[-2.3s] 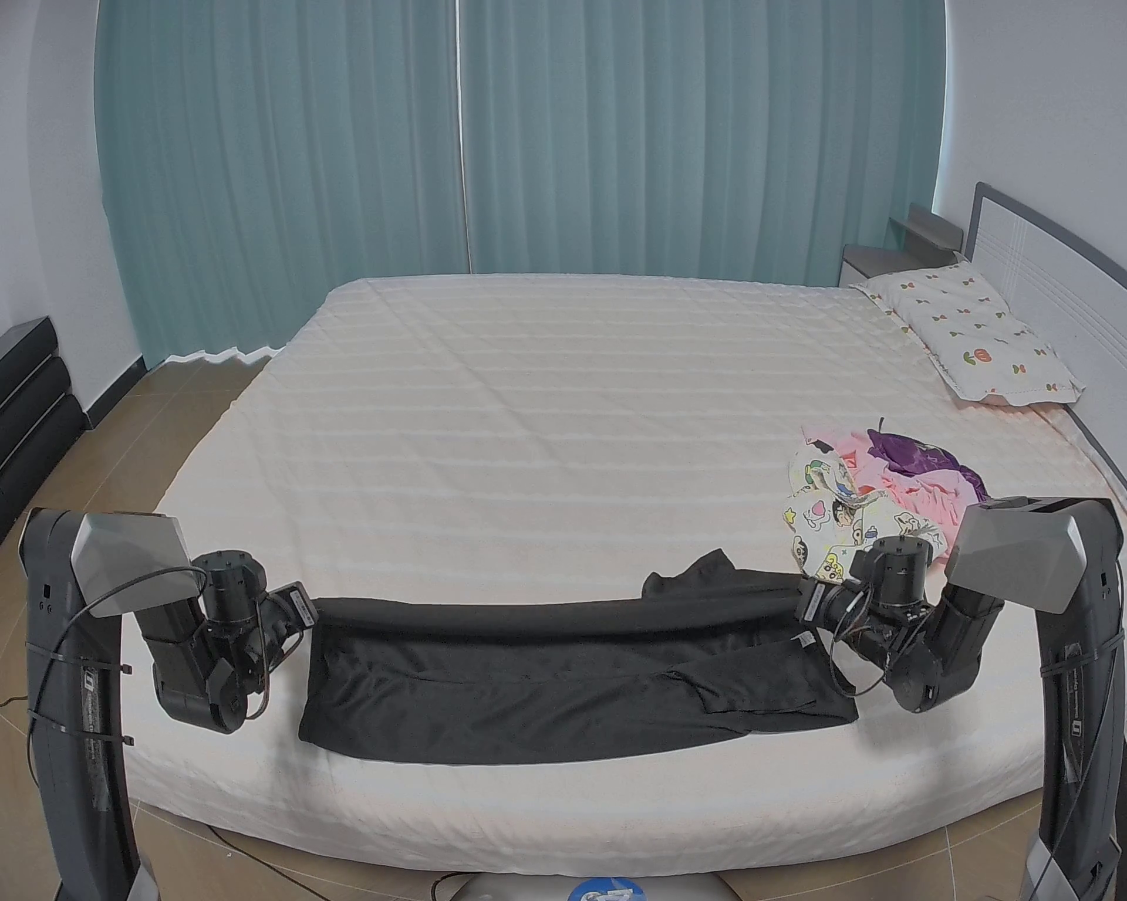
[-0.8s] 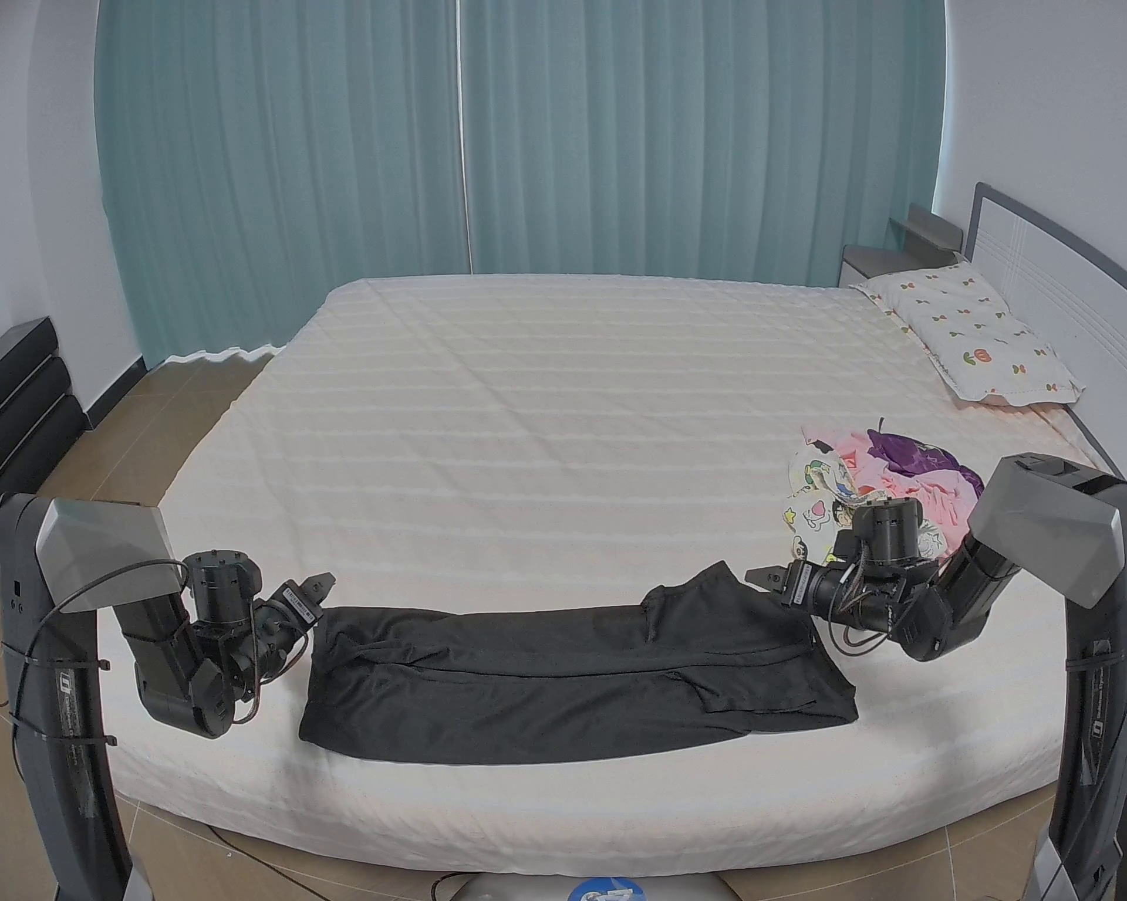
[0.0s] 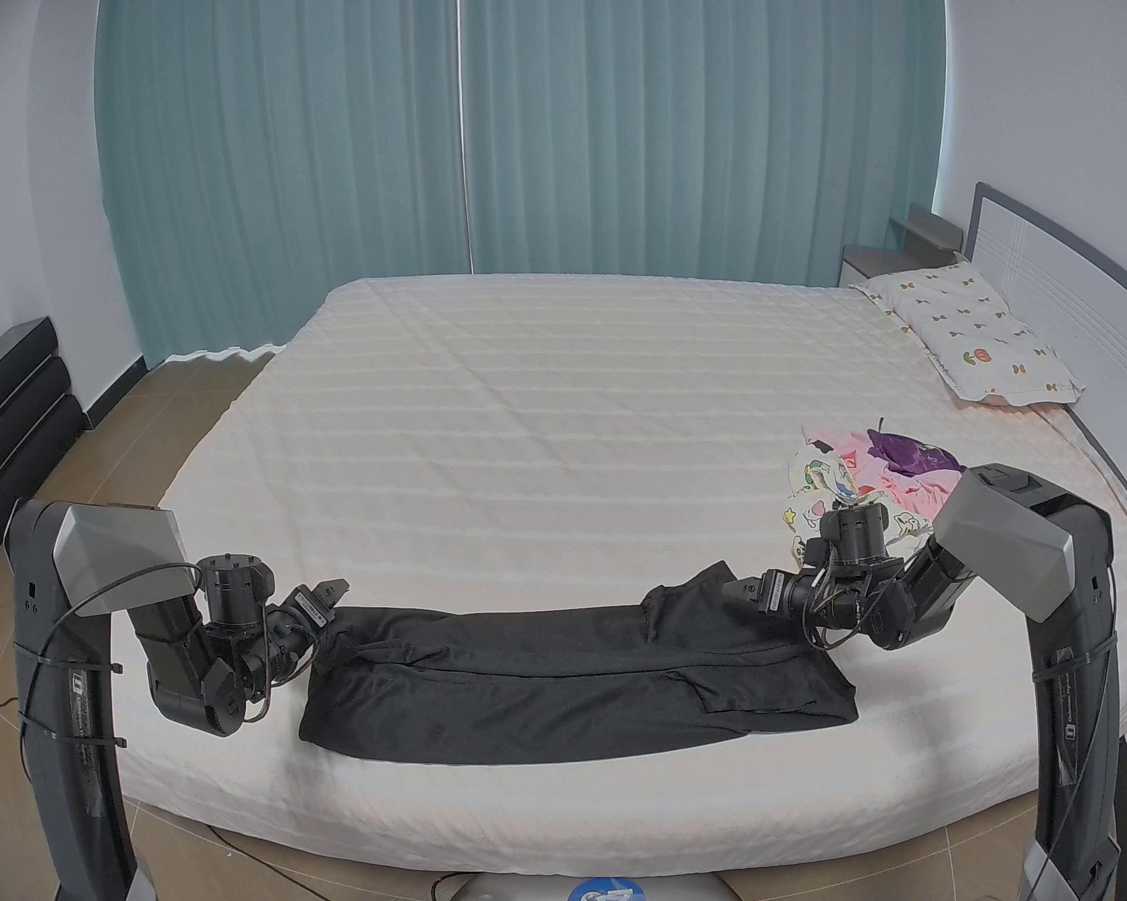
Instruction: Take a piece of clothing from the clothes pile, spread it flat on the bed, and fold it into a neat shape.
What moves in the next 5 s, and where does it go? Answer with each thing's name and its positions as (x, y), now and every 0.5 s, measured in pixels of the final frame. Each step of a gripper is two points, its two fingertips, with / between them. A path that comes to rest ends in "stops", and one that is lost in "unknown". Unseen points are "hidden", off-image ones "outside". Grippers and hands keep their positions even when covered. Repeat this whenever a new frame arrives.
robot's left gripper: (301, 632)/(344, 585) (302, 636)/(345, 589) (300, 636)/(343, 589) (293, 628)/(341, 586) (304, 630)/(348, 576) (348, 651)/(390, 588) (364, 662)/(409, 602) (352, 667)/(396, 612) (344, 637)/(346, 634) (343, 609)/(346, 605) (344, 603)/(347, 600)
robot's right gripper: (727, 586)/(783, 600) (764, 604)/(767, 605) (787, 622)/(790, 623) (770, 608)/(824, 634) (777, 600)/(821, 650) (773, 611)/(817, 660) (770, 618)/(814, 666) (770, 622)/(815, 669) (770, 621)/(816, 668) (766, 614)/(812, 663) (748, 617)/(795, 668)

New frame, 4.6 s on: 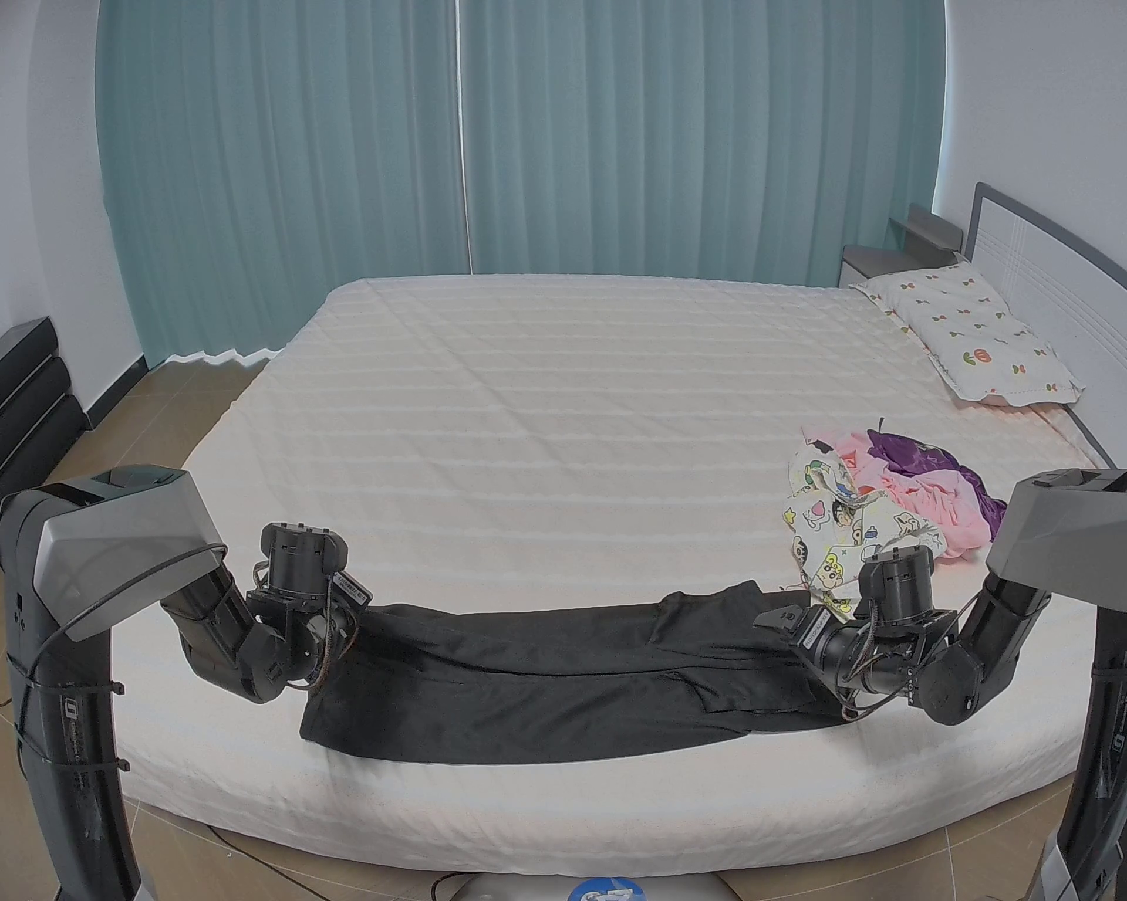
black T-shirt: (579, 678) (578, 677) (578, 676) (576, 674) (565, 637) (572, 656) (574, 667) stops
robot's left gripper: (344, 605)/(346, 602) (344, 600)/(347, 596) (345, 596)/(347, 592) (345, 587)/(348, 584) (330, 502)/(333, 499) (331, 567)/(334, 564) (339, 618)/(342, 616) (315, 663)/(372, 626) (293, 698)/(351, 658) (294, 710)/(347, 670) (291, 702)/(294, 700)
robot's right gripper: (758, 617)/(805, 667) (746, 607)/(792, 659) (753, 613)/(787, 650) (775, 620)/(778, 623) (778, 522)/(780, 526) (780, 582)/(783, 584) (774, 621)/(777, 623) (759, 608)/(810, 650) (786, 616)/(832, 662) (789, 631)/(834, 678) (788, 637)/(834, 684)

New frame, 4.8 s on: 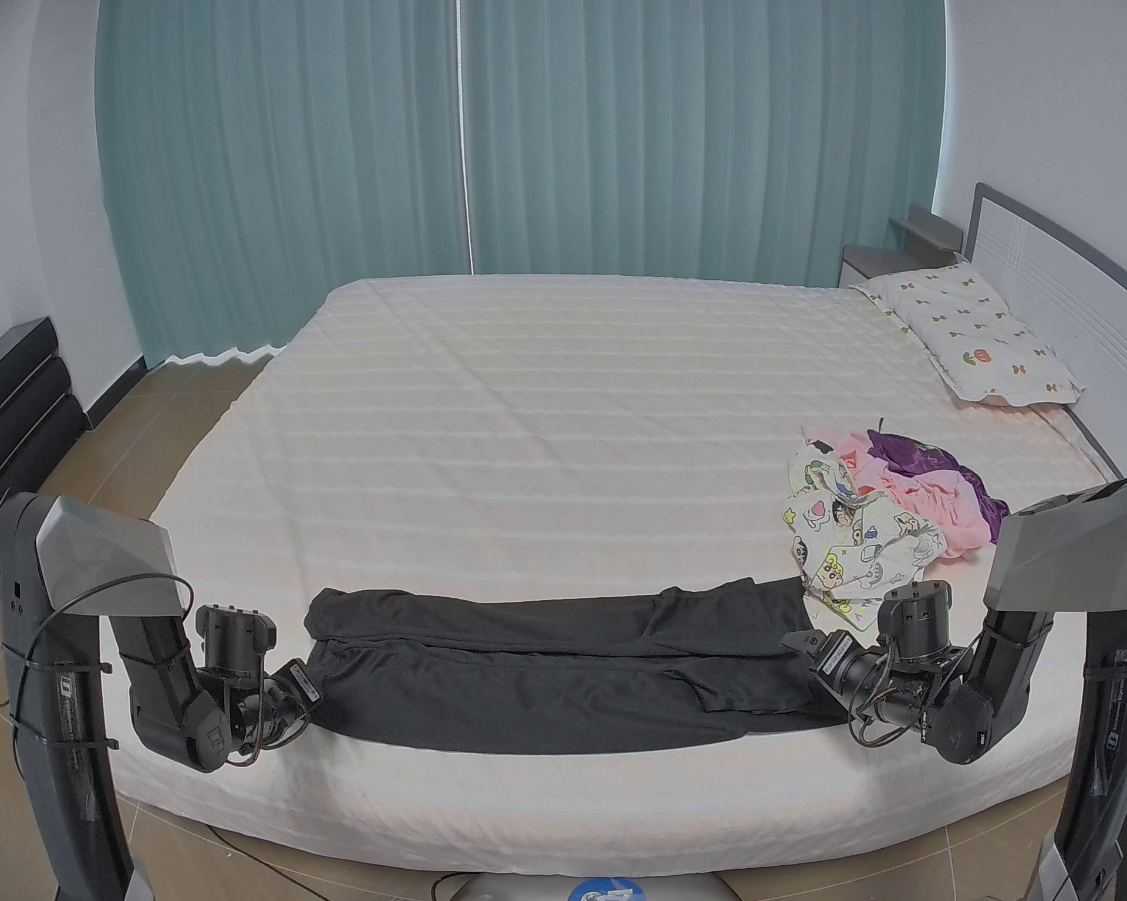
robot's left gripper: (304, 698)/(310, 693) (278, 705)/(282, 704) (248, 715)/(305, 679) (268, 698)/(315, 650) (268, 667)/(312, 616) (289, 637)/(343, 603) (317, 633)/(378, 622) (311, 646)/(374, 637) (340, 645)/(345, 644) (325, 625)/(330, 624) (318, 628)/(323, 627)
robot's right gripper: (788, 637)/(834, 683) (789, 638)/(834, 685) (794, 640)/(840, 686) (787, 632)/(830, 679) (774, 643)/(818, 687) (779, 652)/(824, 696) (777, 660)/(823, 703) stops

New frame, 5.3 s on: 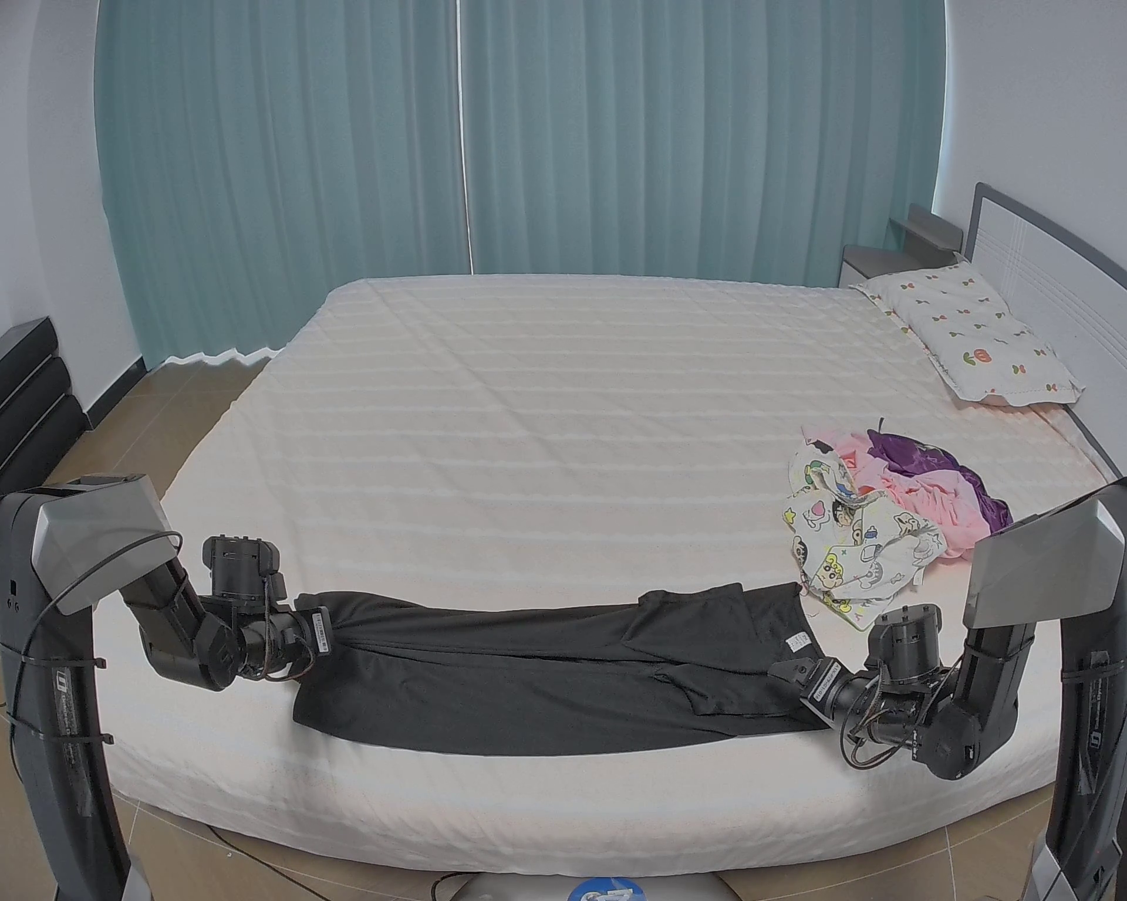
black T-shirt: (567, 672) (567, 670) (567, 669) (565, 652) (563, 649) (549, 649) (523, 649) (492, 651) (472, 655) stops
robot's left gripper: (318, 629)/(324, 628) (319, 623)/(324, 623) (318, 622)/(323, 622) (321, 611)/(326, 610) (340, 608)/(345, 608) (366, 601)/(372, 600) (432, 594)/(438, 593) (500, 573)/(507, 571) (539, 587)/(547, 585) (503, 615)/(584, 585) (437, 647)/(512, 611)

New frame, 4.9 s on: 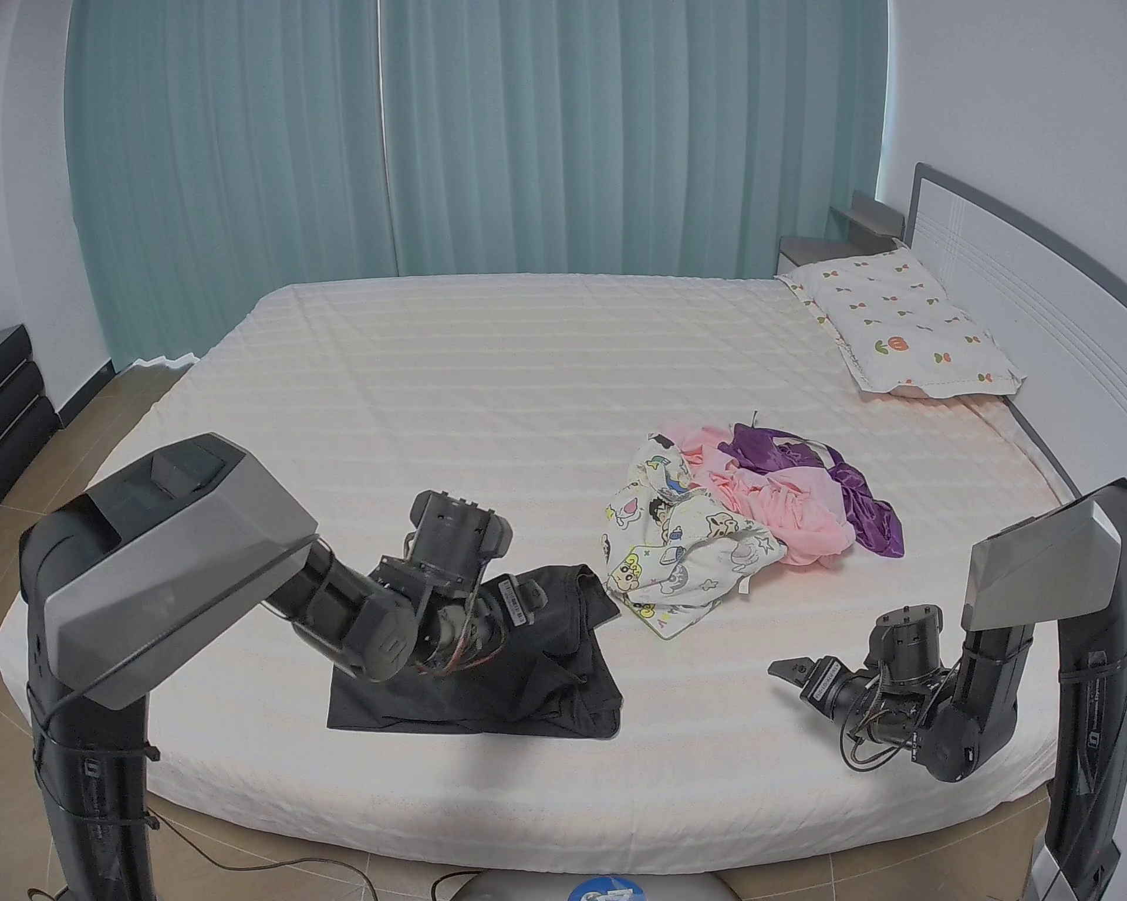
black T-shirt: (479, 658) (485, 644) (502, 632) (567, 632) (632, 632) (647, 636) (648, 637) (651, 638) (653, 640) (655, 656) (658, 683)
robot's left gripper: (454, 637)/(531, 603) (400, 667)/(468, 625) (361, 662)/(416, 613) (336, 658)/(384, 605) (355, 667)/(402, 613) stops
robot's right gripper: (775, 663)/(821, 704) (774, 665)/(821, 707) (769, 664)/(816, 705) (768, 655)/(815, 696) (745, 635)/(797, 668) (712, 614)/(771, 640) (741, 646)/(745, 647) (773, 664)/(776, 665) (765, 672)/(814, 688) (775, 615)/(823, 654) (742, 590)/(792, 630)

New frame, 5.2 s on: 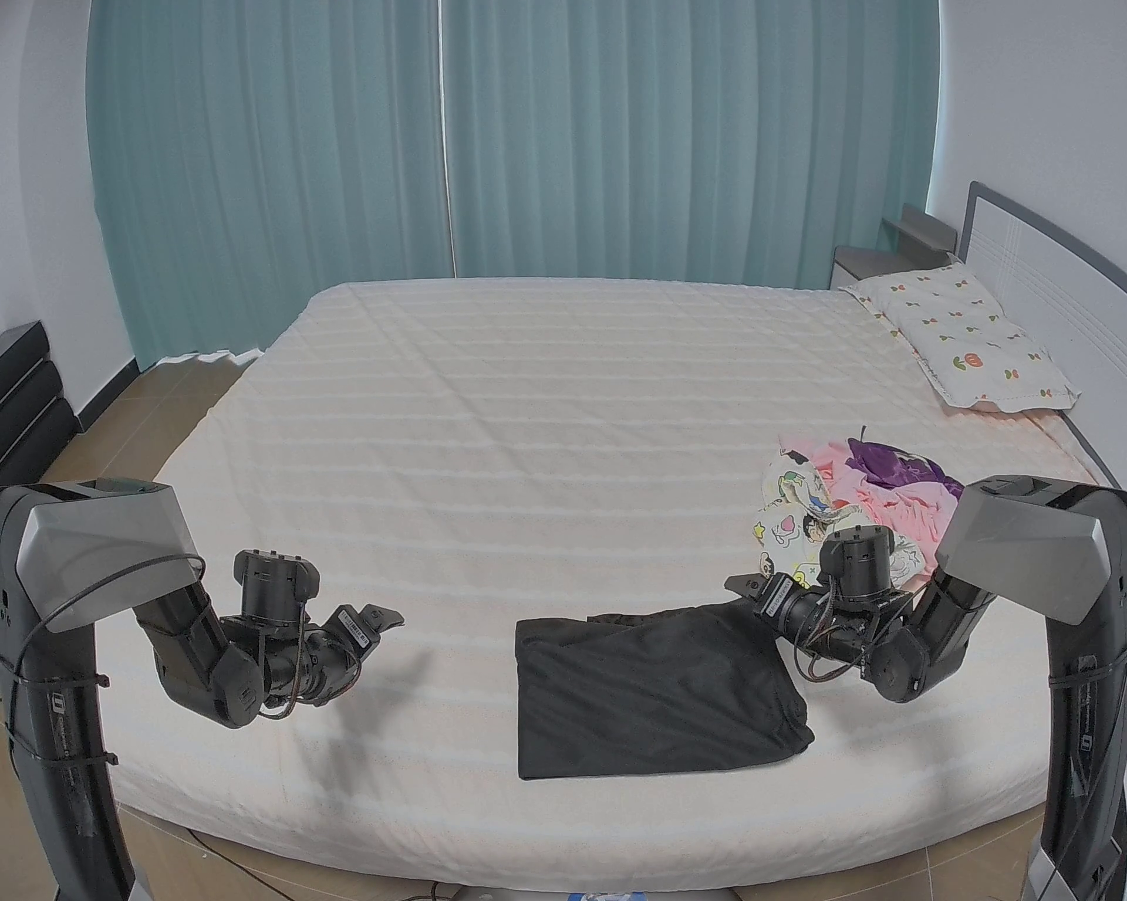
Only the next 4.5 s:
black T-shirt: (659, 693) (659, 693) (662, 691) (664, 690) (665, 690) (666, 690) (666, 690) (663, 670) stops
robot's right gripper: (730, 576)/(780, 616) (729, 577)/(774, 614) (773, 590)/(775, 592) (778, 587)/(780, 589) (784, 585)/(786, 588) (771, 576)/(799, 609) (775, 608)/(823, 649) (766, 662)/(819, 696) (787, 697)/(797, 702) (806, 719)/(810, 720)

